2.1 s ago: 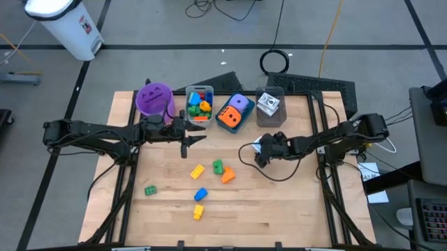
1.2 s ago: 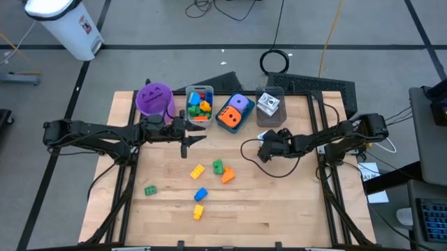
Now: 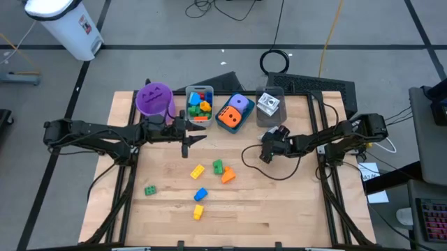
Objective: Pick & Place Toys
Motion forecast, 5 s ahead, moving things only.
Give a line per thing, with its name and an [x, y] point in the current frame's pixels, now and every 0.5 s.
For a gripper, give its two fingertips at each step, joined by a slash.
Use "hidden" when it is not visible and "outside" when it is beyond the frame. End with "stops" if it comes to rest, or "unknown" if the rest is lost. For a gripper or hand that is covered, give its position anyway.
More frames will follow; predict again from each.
light blue card box: [269, 134] [267, 132] [266, 132] [266, 133] [266, 133] [266, 134] [263, 145] stops
robot's right gripper: [263, 145]/[270, 136] [264, 143]/[269, 133] [265, 139]/[268, 128] [261, 139]/[262, 128] [263, 134]/[264, 124] [266, 144]/[268, 134] [264, 157]/[264, 148] [259, 150]/[260, 139] [260, 151]/[262, 137] [261, 153]/[264, 138] [261, 155]/[264, 140]

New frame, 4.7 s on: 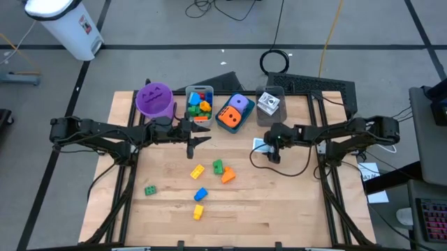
light blue card box: [263, 145] [262, 145] [264, 136] [267, 121] [270, 110] [268, 112] [268, 116] stops
robot's left gripper: [211, 130]/[212, 137] [211, 130]/[212, 137] [211, 130]/[212, 137] [211, 130]/[212, 137] [211, 130]/[212, 137] [211, 130]/[212, 137] [211, 130]/[212, 137] [212, 139]/[212, 146] [210, 158]/[209, 166] [208, 163]/[209, 170] [219, 168]/[220, 174]
robot's right gripper: [262, 154]/[264, 139] [261, 154]/[262, 140] [256, 150]/[258, 138] [255, 119]/[260, 106] [270, 114]/[276, 103] [268, 111]/[275, 100] [262, 116]/[268, 102] [248, 160]/[244, 144] [237, 178]/[235, 162] [231, 182]/[231, 167] [231, 176]/[233, 167]

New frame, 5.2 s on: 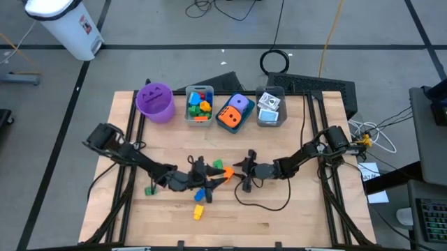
orange toy block: [228, 174] [228, 172] [228, 173] [232, 172] [235, 170] [234, 160] [233, 152] [233, 143] [232, 130] stops
robot's left gripper: [226, 171]/[228, 178] [234, 174]/[236, 181] [235, 171]/[237, 177] [234, 152]/[236, 158] [233, 139]/[236, 144] [240, 140]/[241, 144] [239, 141]/[239, 145] [237, 136]/[236, 140] [236, 133]/[235, 138] [236, 128]/[235, 135] [236, 129]/[235, 133]
robot's right gripper: [231, 173]/[233, 166] [232, 168]/[232, 167] [230, 169]/[230, 169] [236, 168]/[236, 168] [239, 164]/[239, 164] [239, 155]/[239, 155] [238, 145]/[238, 145] [237, 133]/[237, 133] [238, 124]/[238, 124] stops

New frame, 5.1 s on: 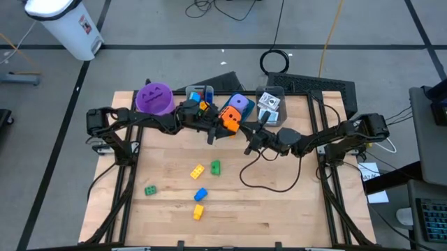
orange toy block: [232, 127] [224, 114] [215, 107] [210, 106] [205, 108] stops
robot's left gripper: [236, 129]/[235, 133] [230, 117]/[230, 121] [215, 109]/[217, 113] [210, 107]/[213, 111] [203, 109]/[207, 113] [203, 106]/[209, 113] [190, 108]/[195, 116] [194, 135]/[197, 145] [198, 143]/[200, 153] [198, 145]/[200, 156] [200, 148]/[203, 158]
robot's right gripper: [237, 123]/[237, 121] [246, 125]/[249, 117] [251, 133]/[254, 126] [253, 133]/[257, 126] [253, 133]/[257, 126] [253, 133]/[257, 126] [251, 137]/[254, 129] [242, 148]/[243, 141] [220, 166]/[220, 159] [217, 165]/[217, 158] [221, 167]/[221, 160]

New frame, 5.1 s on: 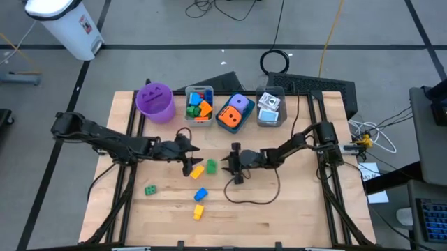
robot's left gripper: [201, 149]/[204, 159] [205, 156]/[208, 165] [206, 156]/[208, 165] [207, 153]/[210, 164] [207, 153]/[210, 163] [207, 153]/[209, 163] [207, 153]/[210, 163] [207, 153]/[210, 163] [207, 153]/[210, 163] [212, 150]/[215, 160] [216, 146]/[217, 153]
robot's right gripper: [222, 167]/[222, 160] [223, 167]/[222, 160] [224, 170]/[223, 162] [221, 173]/[220, 166] [219, 173]/[218, 166] [218, 172]/[217, 165] [217, 172]/[216, 165] [214, 164]/[214, 162] [214, 161]/[214, 161] stops

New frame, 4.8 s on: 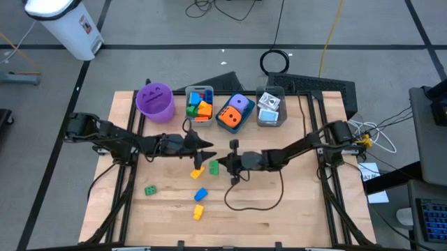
green toy block: [214, 167] [214, 161] [213, 156] [212, 149] [212, 148] [212, 140] [208, 109] [203, 93] [206, 91] [205, 92] [203, 95]
robot's left gripper: [214, 145]/[217, 153] [217, 146]/[217, 153] [217, 147]/[217, 154] [216, 149]/[217, 156] [216, 150]/[217, 154] [219, 143]/[219, 148] [206, 105]/[210, 110] [200, 92]/[205, 96] [202, 94]/[207, 97] [201, 93]/[208, 96] [196, 88]/[202, 92]
robot's right gripper: [216, 160]/[216, 160] [217, 154]/[217, 154] [216, 149]/[216, 149] [216, 144]/[216, 144] [216, 144]/[217, 143] [226, 142]/[228, 136] [235, 158]/[235, 151] [237, 152]/[238, 144] stops

